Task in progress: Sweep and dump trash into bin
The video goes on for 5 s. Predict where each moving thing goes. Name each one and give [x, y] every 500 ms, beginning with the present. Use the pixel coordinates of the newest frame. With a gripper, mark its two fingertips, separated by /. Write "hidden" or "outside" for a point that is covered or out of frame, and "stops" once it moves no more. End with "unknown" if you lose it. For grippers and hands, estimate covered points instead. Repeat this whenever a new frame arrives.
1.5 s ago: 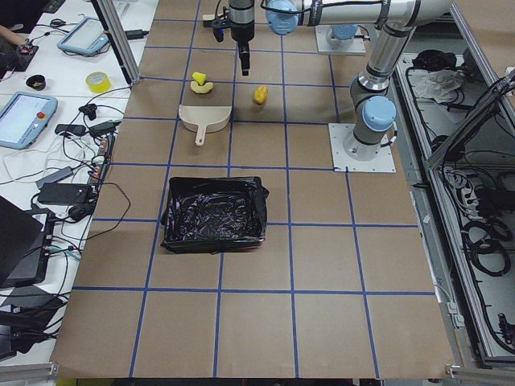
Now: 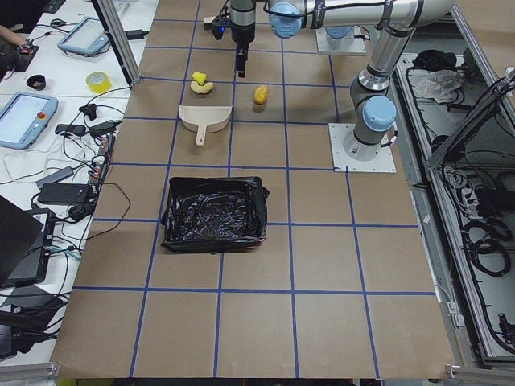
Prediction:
beige dustpan: [204, 121] [204, 121] [204, 121] [204, 121] [204, 121] [204, 121] [205, 121] [210, 120] [224, 120] [238, 119] [250, 119]
hand brush with black bristles: [224, 22] [220, 25] [216, 28] hidden hidden hidden hidden [225, 72] [244, 69] [263, 67] [278, 65]
yellow sponge piece: [199, 78] [199, 78] [199, 78] hidden hidden hidden [211, 114] [212, 114] hidden hidden hidden
pale curved bread piece: [202, 88] [202, 88] [202, 88] hidden hidden hidden hidden hidden hidden hidden [263, 115]
robot's left gripper: [241, 77]/[244, 61] [219, 87]/[228, 73] [201, 109]/[219, 98] [191, 123]/[213, 121] [191, 131]/[212, 132] [195, 140]/[212, 140] [200, 143]/[208, 143] [202, 143]/[210, 142] [220, 148]/[228, 147] [243, 142]/[251, 141] [247, 140]/[255, 140]
robot's right gripper: [246, 17]/[243, 14] [241, 14]/[239, 10] [236, 27]/[235, 23] [231, 49]/[230, 45] [232, 71]/[231, 67] [240, 94]/[239, 90] [242, 98]/[243, 95] [240, 66]/[241, 62] [264, 45]/[265, 41] [290, 52]/[291, 48] [297, 73]/[297, 69]

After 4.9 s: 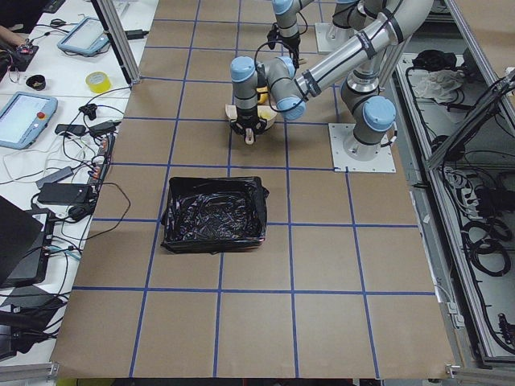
beige dustpan: [250, 119] [252, 118] [251, 118] [250, 118] [245, 120] [243, 136] [241, 156] [239, 177] [239, 193] [238, 206] [237, 212]
hand brush with black bristles: [278, 65] hidden hidden [252, 94] [239, 65] [231, 47] [226, 32] [220, 17] stops
yellow sponge piece: hidden hidden hidden hidden hidden hidden hidden [241, 191] [236, 196] [228, 203] [222, 207]
pale curved bread piece: [262, 115] [264, 115] [264, 115] [262, 115] [258, 116] [255, 132] [253, 151] [252, 171] hidden hidden hidden
orange-yellow potato-shaped item: [261, 95] [260, 97] [248, 106] [236, 114] [231, 116] [229, 135] [227, 159] [225, 183] [215, 195] [202, 201] [191, 203]
robot's left gripper: [247, 140]/[255, 140] [248, 139]/[255, 139] [247, 139]/[255, 139] [247, 140]/[254, 139] [245, 143]/[252, 143] [241, 150]/[249, 148] [247, 166]/[255, 162] [267, 203]/[274, 197] [279, 233]/[287, 225] [265, 230]/[274, 223] [258, 225]/[269, 219]
robot's right gripper: [297, 70]/[297, 65] [290, 88]/[290, 84] [282, 101]/[282, 97] [280, 93]/[280, 89] [265, 68]/[266, 64] [244, 32]/[244, 28] [236, 11]/[236, 8] [236, 9]/[236, 5] [239, 12]/[239, 9] [236, 14]/[236, 8] [232, 11]/outside

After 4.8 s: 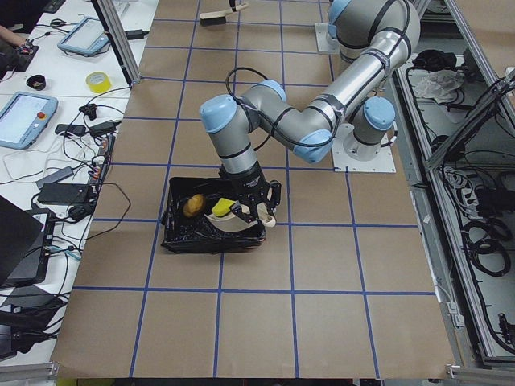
beige dustpan: [237, 214] [237, 210] [232, 204] [226, 198] [218, 184] [210, 164] [207, 145] [204, 125] [203, 115] [205, 120] [206, 120]
yellow sponge piece: [224, 207] [221, 207] [220, 212] [218, 218] [220, 224] [223, 230] stops
robot's left gripper: [263, 228]/[273, 222] [253, 221]/[264, 215] [234, 189]/[246, 186] [233, 188]/[245, 185] [227, 194]/[239, 192] [211, 185]/[222, 185] [192, 141]/[202, 142] [194, 130]/[203, 130] [199, 136]/[206, 136] [196, 140]/[204, 140] [191, 137]/[209, 137]
robot's right gripper: [234, 13]/[234, 3] [230, 7]/outside outside outside outside outside stops

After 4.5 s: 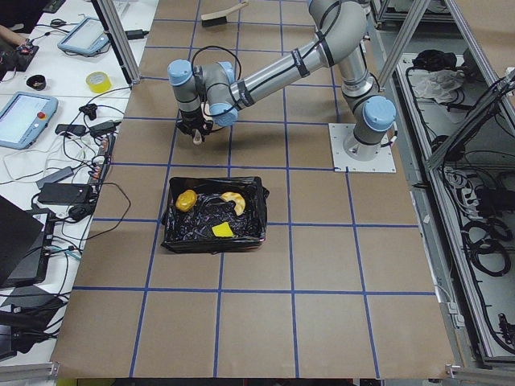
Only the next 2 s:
robot's left gripper: [196, 140]/[204, 140] [191, 137]/[209, 137] [193, 104]/[215, 101] [210, 78]/[228, 68] [233, 63]/[242, 49]

